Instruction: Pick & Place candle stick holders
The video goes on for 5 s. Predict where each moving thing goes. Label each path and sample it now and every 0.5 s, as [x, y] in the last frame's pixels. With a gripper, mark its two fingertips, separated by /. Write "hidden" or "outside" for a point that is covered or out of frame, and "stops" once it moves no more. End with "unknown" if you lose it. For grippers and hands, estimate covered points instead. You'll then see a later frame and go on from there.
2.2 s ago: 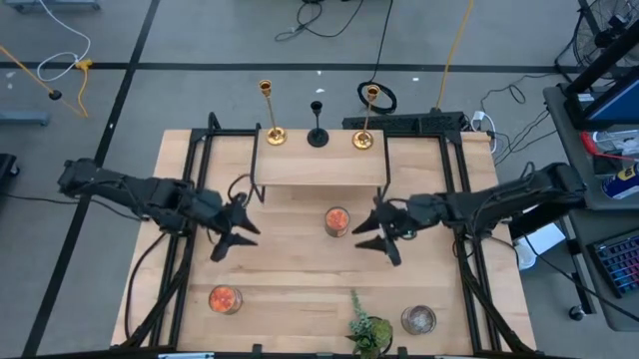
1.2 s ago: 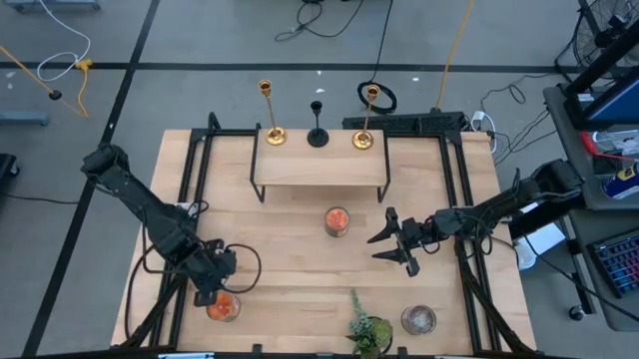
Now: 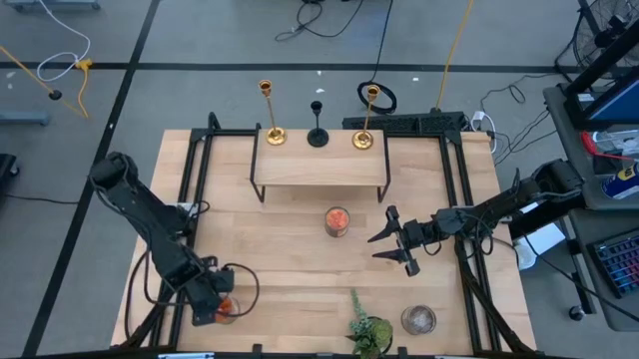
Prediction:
orange candle in glass jar: [223, 309] [224, 312] [237, 307] [269, 258] [269, 224] [269, 191] [270, 164] stops
robot's left gripper: [215, 293]/[215, 303] [212, 296]/[212, 303] [227, 297]/[227, 297] [261, 233]/[261, 233] [250, 164]/[250, 164] [255, 153]/[255, 153] [259, 150]/[260, 150] [261, 145]/[265, 149] [245, 143]/[248, 147] [241, 165]/[244, 171] [261, 192]/[263, 198]
robot's right gripper: [372, 254]/[368, 241] [372, 254]/[368, 241] [372, 254]/[368, 241] [371, 254]/[368, 241] [371, 254]/[368, 241] [371, 255]/[367, 242] [371, 255]/[367, 242] [369, 245]/[367, 232] [369, 237]/[368, 224] [351, 244]/[350, 232] [335, 235]/[338, 224]

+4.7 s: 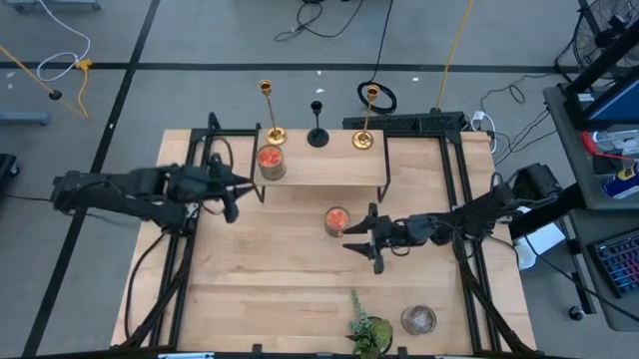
orange candle in glass jar: [336, 221] [336, 221] [336, 221] [336, 221] [338, 221] [344, 219] [335, 217] [313, 200] [316, 180] [325, 164] [328, 166]
robot's left gripper: [252, 179]/[254, 185] [262, 195]/[263, 201] stops
robot's right gripper: [342, 243]/[342, 232] [340, 226]/[345, 216] [336, 235]/[338, 224] [339, 232]/[339, 220] [343, 232]/[342, 221] [344, 230]/[344, 230] [333, 232]/[333, 231] [312, 219]/[312, 219] [322, 171]/[322, 171] [325, 169]/[325, 169] [324, 169]/[324, 166]

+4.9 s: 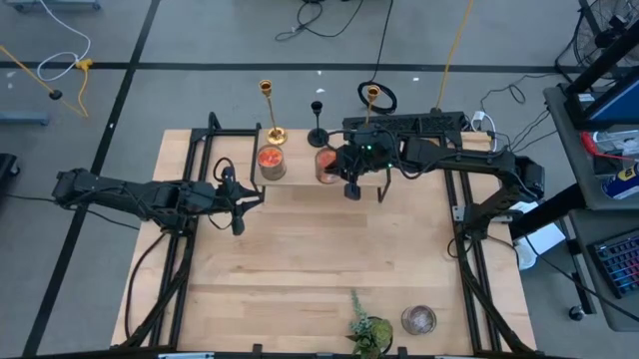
robot's right gripper: [325, 169]/[325, 167] [322, 169]/[322, 164] [349, 172]/[350, 167] [348, 169]/[349, 164] [341, 164]/[343, 159] [348, 174]/[349, 168] [351, 223]/[350, 217] [378, 275]/[374, 264] [414, 307]/[410, 297] [417, 314]/[411, 304] [412, 307]/[412, 307]

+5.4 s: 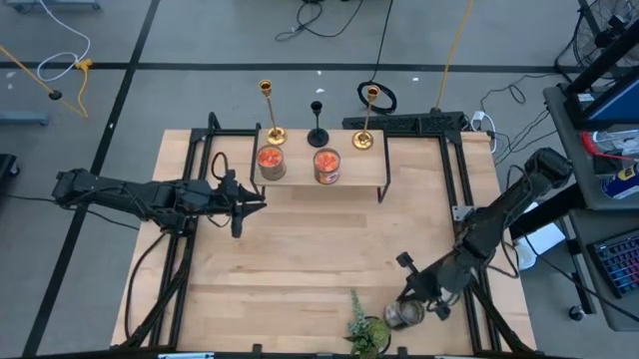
gray candle in glass jar: [404, 314] [379, 235] [359, 170] [360, 164] [363, 167] stops
robot's left gripper: [266, 199]/[267, 204] [266, 199]/[267, 204] [266, 199]/[267, 204] [266, 199]/[267, 204] [266, 199]/[267, 205] [265, 199]/[266, 205] [265, 199]/[266, 205] [260, 194]/[261, 200] [235, 178]/[237, 184] [244, 191]/[245, 197] [246, 197]/[247, 202]
robot's right gripper: [397, 303]/[397, 303] [370, 239]/[370, 239] [369, 150]/[369, 150] [367, 145]/[367, 145] [368, 149]/[368, 149] [369, 147]/[370, 147] [368, 144]/[371, 139] [378, 156]/[381, 150] [393, 208]/[393, 202] [404, 228]/[402, 224] [406, 228]/[404, 225]

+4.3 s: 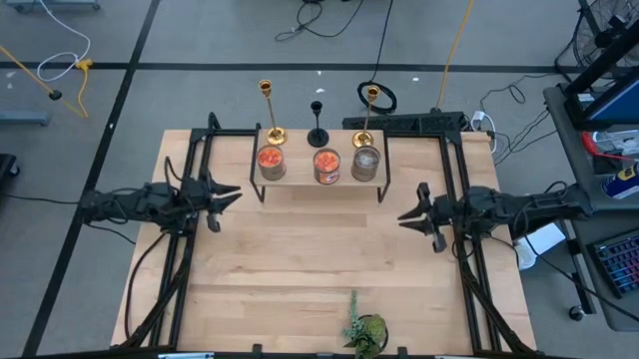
robot's left gripper: [241, 188]/[242, 194] [245, 194]/[246, 199] [250, 207]/[250, 213] stops

